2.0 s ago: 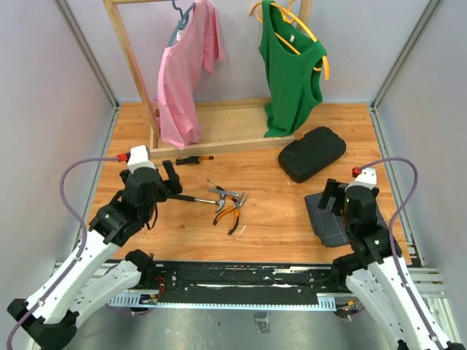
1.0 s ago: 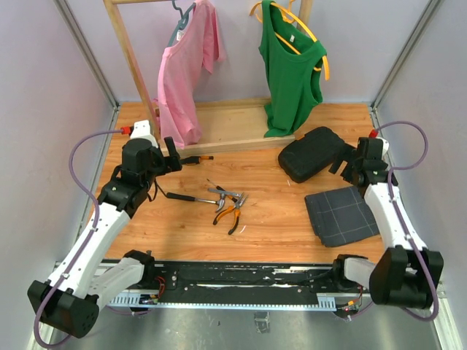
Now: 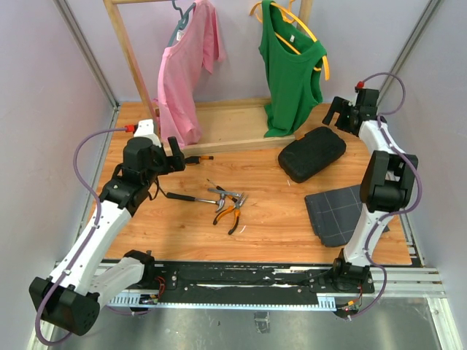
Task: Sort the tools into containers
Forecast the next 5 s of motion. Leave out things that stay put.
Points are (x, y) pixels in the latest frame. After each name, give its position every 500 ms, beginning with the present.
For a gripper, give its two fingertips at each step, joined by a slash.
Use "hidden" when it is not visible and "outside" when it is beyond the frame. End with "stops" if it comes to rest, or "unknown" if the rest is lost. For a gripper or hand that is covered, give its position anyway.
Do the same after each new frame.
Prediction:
black tool case: (312, 154) (312, 154) (312, 158) (306, 176) (286, 195) (284, 196) (282, 195) (274, 195) (258, 192) stops
robot's left gripper: (156, 158)/(182, 154) (159, 165)/(184, 160) (161, 166)/(186, 162) (163, 167)/(187, 163) (164, 167)/(189, 163) (169, 170)/(192, 163) (173, 167)/(195, 160) (190, 171)/(210, 167) (203, 179)/(222, 177) (214, 187)/(233, 185) (235, 196)/(254, 196)
robot's right gripper: (324, 121)/(344, 129) (318, 121)/(336, 129) (309, 131)/(328, 136) (300, 150)/(320, 151) (276, 164)/(293, 163) (291, 161)/(312, 164) (297, 174)/(319, 181) (284, 177)/(303, 182) (256, 178)/(275, 178) (261, 182)/(281, 180) (266, 190)/(286, 189)

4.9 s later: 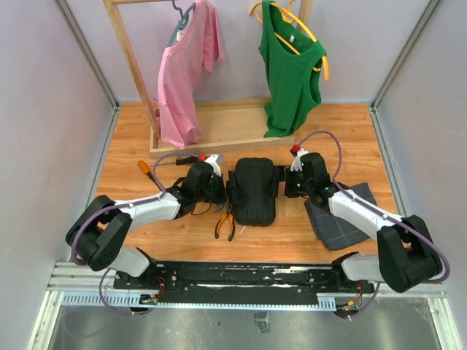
black tool case: (255, 192) (265, 191) (271, 190) (271, 190) (271, 190) (271, 190) (271, 190) (271, 190) (270, 190) (269, 190) (273, 188)
robot's left gripper: (228, 196)/(247, 195) (250, 197)/(269, 199) (238, 191)/(257, 191) (229, 188)/(247, 187) (228, 188)/(245, 187) (219, 180)/(240, 179) (203, 165)/(227, 162) (208, 169)/(231, 168) (215, 175)/(237, 175) (221, 177)/(242, 177) (225, 181)/(245, 179)
robot's right gripper: (264, 189)/(284, 188) (275, 191)/(296, 193) (275, 193)/(297, 193) (270, 187)/(292, 186) (275, 183)/(292, 182) (275, 179)/(296, 179) (290, 164)/(312, 165) (282, 172)/(300, 174) (277, 179)/(290, 182) (278, 179)/(286, 182) (285, 178)/(291, 182)

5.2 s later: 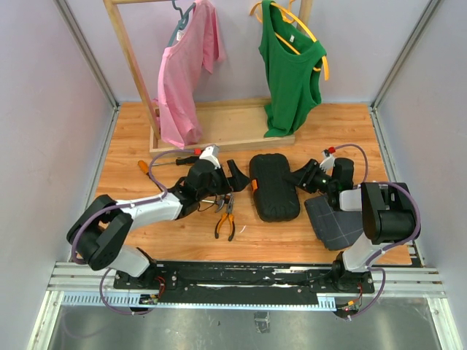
robot's left gripper: (230, 182)/(249, 179) (243, 185)/(258, 178) (247, 188)/(260, 179) (245, 193)/(258, 182) (245, 191)/(258, 182) (245, 191)/(258, 181) (245, 191)/(258, 181) (246, 191)/(259, 181) (249, 193)/(262, 182) (254, 192)/(265, 181) (255, 192)/(265, 182)

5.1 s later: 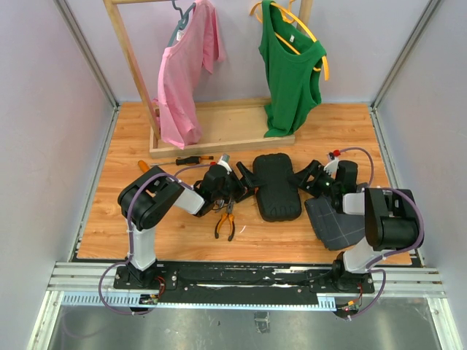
robot's left gripper: (255, 192)/(266, 182) (255, 192)/(266, 182) (255, 192)/(265, 181) (255, 191)/(266, 181) (257, 189)/(266, 181) (257, 188)/(266, 180) (256, 186)/(267, 179) (252, 185)/(262, 179) (249, 184)/(260, 178) (248, 184)/(258, 179) (240, 192)/(256, 183)

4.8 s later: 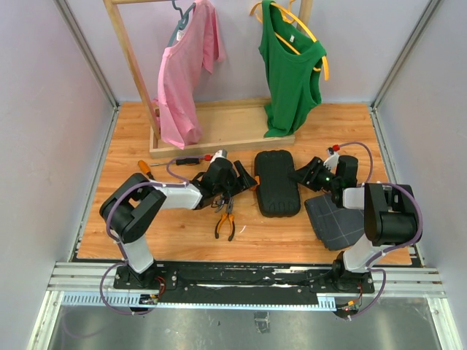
robot's left gripper: (242, 189)/(255, 182) (242, 191)/(258, 182) (248, 191)/(263, 181) (252, 188)/(263, 181) (250, 185)/(260, 179) (251, 184)/(259, 179) (248, 185)/(256, 180) (245, 185)/(252, 180) (239, 188)/(247, 183) (236, 179)/(246, 175) (239, 180)/(248, 179)

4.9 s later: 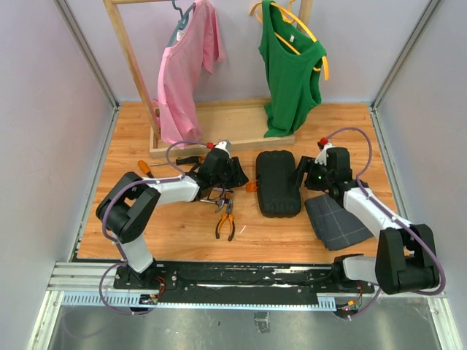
black tool case: (278, 184) (278, 184) (278, 184) (278, 184) (278, 184) (278, 184) (278, 184) (278, 184) (281, 183) (284, 182) (289, 186)
robot's left gripper: (238, 180)/(247, 179) (237, 183)/(247, 183) (237, 183)/(247, 182) (239, 183)/(249, 183) (243, 185)/(249, 186) (246, 186)/(249, 186) (247, 186)/(249, 186) (247, 186)/(249, 186) (247, 186)/(249, 186) (247, 186)/(249, 186) (242, 187)/(244, 187)
robot's right gripper: (289, 179)/(304, 181) (275, 180)/(299, 175) (266, 179)/(290, 171) (263, 179)/(287, 172) (263, 178)/(288, 173) (263, 178)/(288, 172) (258, 176)/(282, 170) (261, 178)/(285, 171) (270, 171)/(295, 166) (298, 160)/(324, 162) (326, 169)/(353, 177)

